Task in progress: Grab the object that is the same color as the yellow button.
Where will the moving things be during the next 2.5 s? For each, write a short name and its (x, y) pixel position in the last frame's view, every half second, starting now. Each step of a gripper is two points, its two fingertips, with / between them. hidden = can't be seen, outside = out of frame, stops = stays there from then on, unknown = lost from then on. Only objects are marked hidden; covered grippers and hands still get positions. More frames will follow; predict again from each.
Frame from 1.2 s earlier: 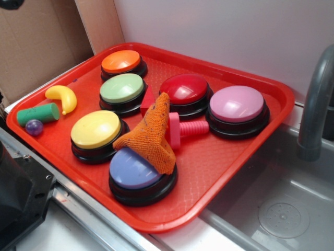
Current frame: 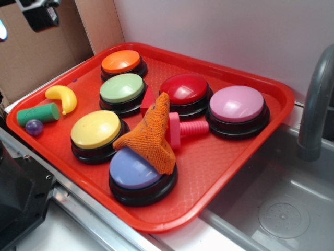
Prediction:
yellow toy banana: (64, 97) (64, 97) (64, 97) (61, 94) (59, 92) (56, 90)
robot's right gripper: (7, 42)/(48, 32) (28, 67)/(66, 56) (49, 86)/(82, 76) (55, 104)/(87, 94) (59, 106)/(82, 98) (55, 90)/(76, 86)

